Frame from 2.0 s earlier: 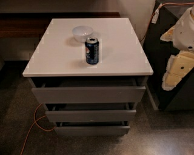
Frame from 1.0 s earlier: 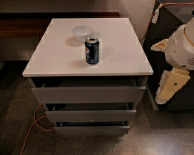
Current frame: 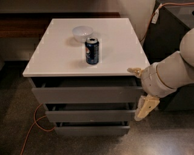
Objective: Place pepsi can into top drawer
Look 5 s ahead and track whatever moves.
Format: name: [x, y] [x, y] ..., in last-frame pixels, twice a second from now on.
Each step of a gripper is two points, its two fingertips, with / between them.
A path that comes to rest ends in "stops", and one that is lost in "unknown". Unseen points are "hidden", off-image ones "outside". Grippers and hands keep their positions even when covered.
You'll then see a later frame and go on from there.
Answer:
gray drawer: [89, 90] [89, 90] [89, 90] [89, 90] [89, 90] [89, 90] [89, 90] [89, 90] [89, 90] [89, 93] [88, 96]
robot gripper: [128, 70]/[137, 119] [127, 71]/[136, 119] [122, 75]/[131, 119] [117, 79]/[127, 120] [116, 80]/[125, 118] [117, 79]/[125, 115] [117, 79]/[123, 112] [116, 81]/[120, 107] [116, 85]/[117, 99] [117, 90]/[118, 101] [117, 96]/[118, 105]

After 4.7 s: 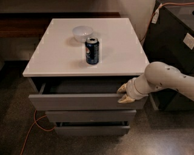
gray drawer: [89, 94] [88, 96] [88, 98] [88, 98] [88, 98] [88, 98] [88, 99] [88, 99] [88, 99] [88, 100] [87, 102]
robot gripper: [118, 92]/[119, 102] [117, 98]/[117, 106] [116, 100]/[117, 109] [116, 101]/[116, 109] [116, 101]/[116, 110] [116, 102]/[116, 110] [112, 102]/[113, 114] [107, 100]/[110, 121] [106, 94]/[110, 128] [106, 101]/[109, 125] [106, 107]/[107, 121]

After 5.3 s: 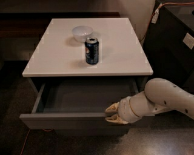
robot gripper: [106, 112]/[106, 119] [105, 113]/[106, 121] [104, 115]/[105, 122] [103, 117]/[104, 123] [101, 109]/[104, 124] [99, 96]/[104, 124] [100, 79]/[110, 127] [99, 70]/[107, 115] [103, 60]/[107, 102] [109, 53]/[108, 89] [108, 47]/[103, 79]

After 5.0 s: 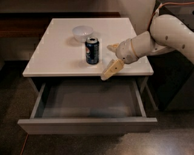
blue pepsi can: [92, 51] [92, 51] [92, 51] [92, 51] [92, 51] [94, 57] [95, 66] [96, 72] [97, 79] [97, 84] [97, 89]
robot gripper: [108, 47]/[103, 79] [104, 41]/[96, 69] [102, 37]/[92, 63] [98, 36]/[89, 58] [92, 40]/[88, 53] [92, 46]/[90, 60] [92, 55]/[91, 71] [93, 60]/[93, 77] [94, 68]/[94, 84] [94, 73]/[93, 89] [95, 78]/[92, 93]

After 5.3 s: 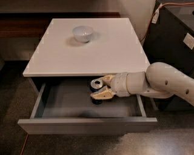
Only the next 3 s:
blue pepsi can: [97, 92] [97, 94] [97, 96] stops
robot gripper: [95, 81]/[92, 95] [95, 84]/[92, 97] [95, 86]/[91, 99] [94, 88]/[91, 100] [93, 89]/[90, 101] [93, 89]/[90, 101] [94, 87]/[89, 100]

